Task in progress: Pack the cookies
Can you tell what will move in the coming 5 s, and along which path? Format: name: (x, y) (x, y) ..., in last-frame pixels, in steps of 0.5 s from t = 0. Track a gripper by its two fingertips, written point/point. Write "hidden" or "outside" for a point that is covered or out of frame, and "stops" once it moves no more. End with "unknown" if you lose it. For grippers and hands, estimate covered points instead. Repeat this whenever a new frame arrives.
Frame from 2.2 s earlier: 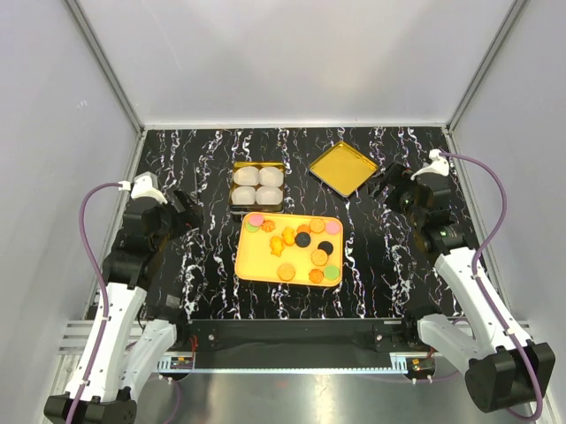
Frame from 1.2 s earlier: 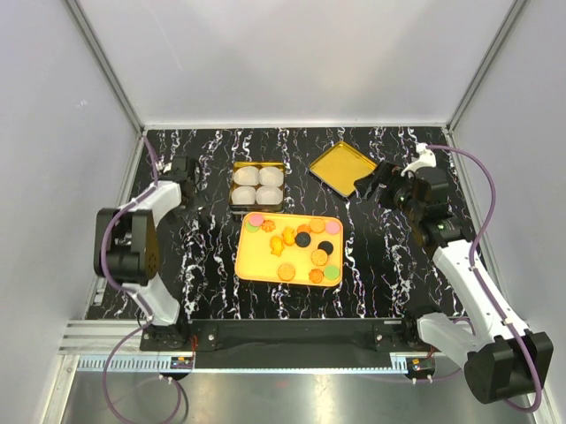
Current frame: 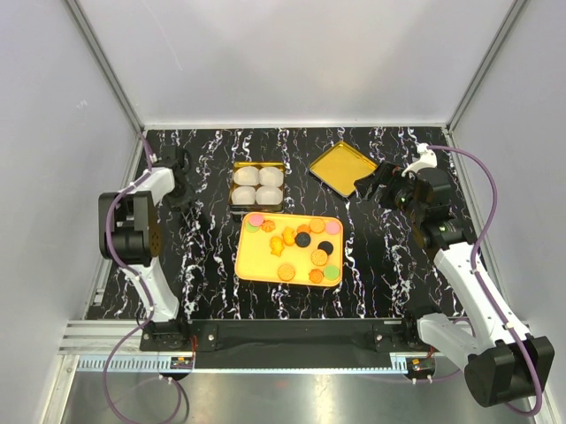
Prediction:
metal tongs: (187, 211) (183, 187) (211, 204) (241, 235) (253, 256) (257, 260) (259, 261) (258, 261) (256, 260) (257, 257) (261, 259)
robot's left gripper: (179, 209)/(190, 204) (172, 185)/(185, 179) (204, 208)/(218, 206) (242, 245)/(255, 250) (242, 261)/(256, 266) (244, 262)/(260, 268) (246, 264)/(262, 270) (249, 264)/(261, 268) (250, 259)/(260, 263) (247, 258)/(262, 264) (252, 258)/(267, 264)

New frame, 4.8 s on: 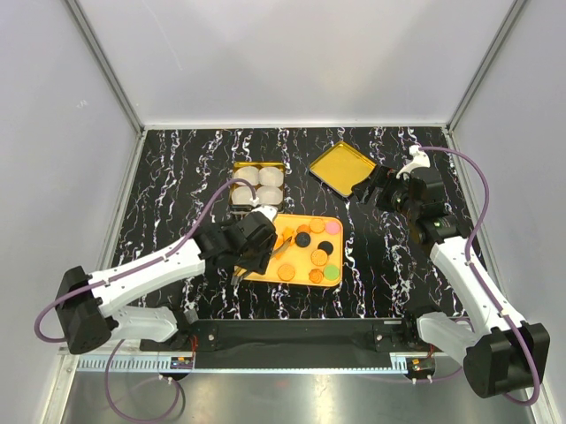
metal tongs: (261, 258) (261, 260) (257, 260) (257, 258) (248, 248) (239, 218) (242, 185) (243, 185) (244, 187) (259, 214) (275, 239)
orange fish-shaped cookie: (278, 246) (277, 245) (275, 242) (274, 240) (266, 227) (255, 196) (249, 170) (250, 176) (249, 178) hidden (249, 178)
robot's left gripper: (250, 258)/(265, 264) (250, 261)/(264, 267) (247, 260)/(261, 265) (250, 261)/(261, 265) (243, 253)/(254, 256) (231, 218)/(242, 220) (235, 182)/(245, 182) (234, 186)/(245, 186) (233, 184)/(246, 184) (247, 200)/(262, 203) (267, 241)/(282, 248)

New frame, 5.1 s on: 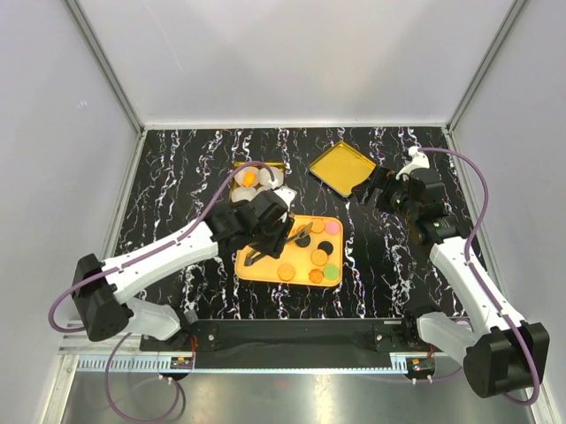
metal tongs: (277, 242) (281, 250) (285, 252) (285, 252) (285, 252) (284, 254) (281, 257) (278, 250) (275, 240) (261, 197) (261, 182)
black sandwich cookie: (302, 239) (302, 239) (302, 239) (302, 239) (302, 239) (302, 239) (301, 239) (298, 235) (297, 225) (277, 182) (272, 172)
robot's left gripper: (267, 241)/(282, 249) (270, 247)/(285, 255) (273, 251)/(287, 260) (273, 251)/(287, 260) (273, 252)/(287, 261) (272, 254)/(286, 263) (271, 256)/(282, 264) (271, 252)/(282, 259) (268, 239)/(280, 246) (251, 190)/(264, 193) (251, 184)/(264, 186)

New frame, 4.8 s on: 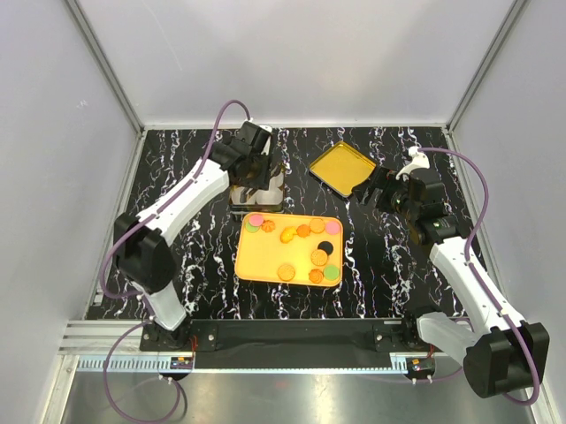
metal tongs: (262, 182) (260, 183) (260, 183) (262, 204) (263, 234) (265, 246) (267, 247) (268, 249) (261, 243) (247, 217) (237, 203)
orange fish-shaped cookie: (288, 234) (288, 234) (288, 234) (288, 234) (288, 234) (288, 234) (288, 234) (288, 233) (280, 227) (263, 197) (250, 186)
robot's left gripper: (252, 183)/(265, 185) (250, 185)/(262, 187) (250, 184)/(264, 186) (252, 193)/(267, 197) (252, 238)/(266, 245) (254, 246)/(268, 253) (258, 246)/(272, 253) (258, 249)/(269, 255) (257, 245)/(267, 250) (249, 223)/(260, 227) (227, 206)/(237, 207)

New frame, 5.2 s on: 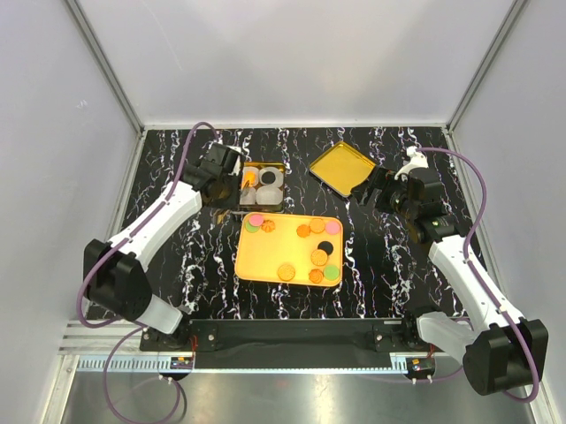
metal tongs: (235, 201) (236, 203) (235, 204) (244, 212) (281, 248) (296, 263) (299, 265) (299, 266) (294, 261) (272, 227) (261, 210)
round tan biscuit: (319, 257) (319, 257) (319, 257) (319, 257) (319, 257) (319, 257) (319, 257) (319, 256) (314, 249) (290, 209) (277, 193)
robot's left gripper: (224, 205)/(235, 206) (224, 207)/(235, 209) (221, 207)/(235, 209) (234, 211)/(248, 214) (275, 249)/(288, 257) (285, 262)/(299, 271) (287, 263)/(301, 273) (289, 264)/(302, 275) (286, 263)/(296, 271) (271, 237)/(282, 242) (246, 200)/(258, 202)

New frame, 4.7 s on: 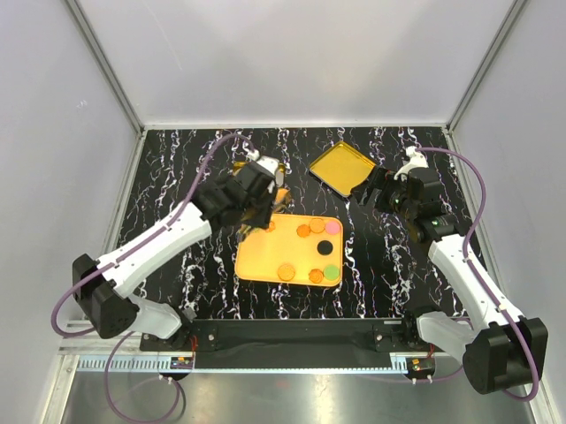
metal tongs: (264, 216) (260, 207) (257, 202) (257, 202) (234, 189) (198, 183) (186, 208) (188, 215) stops
round tan biscuit: (282, 196) (275, 192) (271, 190) (270, 193) stops
robot's left gripper: (257, 216)/(269, 220) (247, 202)/(258, 205) (249, 203)/(261, 206) (248, 203)/(262, 206) (240, 195)/(255, 197) (177, 185)/(190, 179) (176, 204)/(192, 196) (173, 215)/(197, 203) (161, 197)/(188, 183) (208, 191)/(239, 188) (223, 209)/(251, 209)
robot's right gripper: (353, 190)/(377, 195) (353, 190)/(377, 195) (353, 190)/(377, 195) (353, 190)/(377, 195) (352, 190)/(377, 195) (350, 192)/(374, 198) (350, 193)/(374, 198) (348, 196)/(372, 201) (345, 198)/(370, 203) (331, 168)/(352, 168) (321, 185)/(338, 181)

